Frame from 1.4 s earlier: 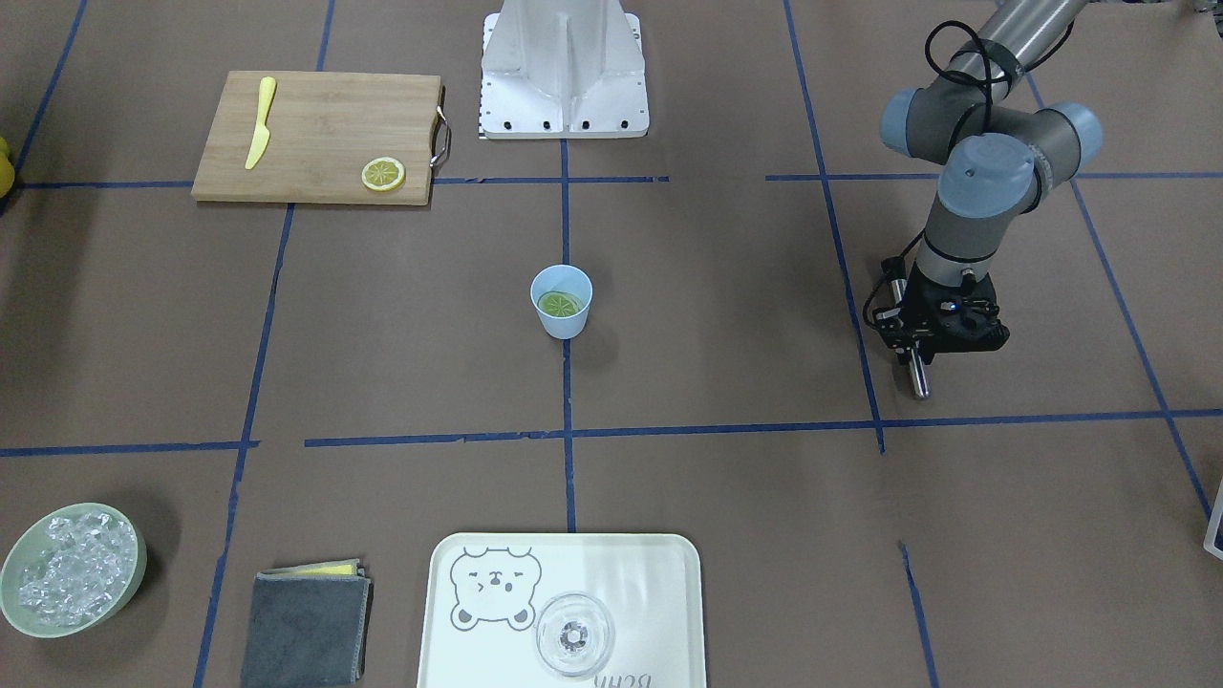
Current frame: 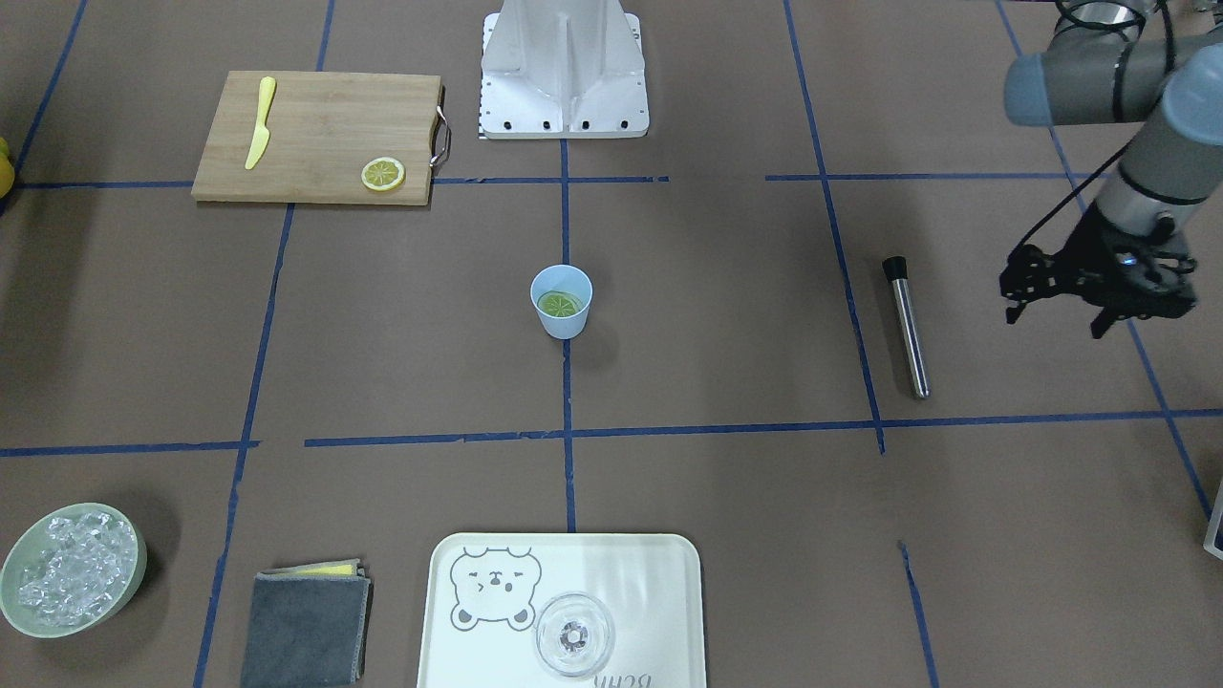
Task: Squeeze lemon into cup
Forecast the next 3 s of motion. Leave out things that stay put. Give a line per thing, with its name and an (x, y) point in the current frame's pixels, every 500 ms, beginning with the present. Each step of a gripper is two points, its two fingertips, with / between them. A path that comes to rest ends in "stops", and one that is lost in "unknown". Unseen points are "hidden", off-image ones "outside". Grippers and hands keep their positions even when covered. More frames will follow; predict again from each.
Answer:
robot's left gripper: (1087, 335)/(1008, 321) outside outside outside stops

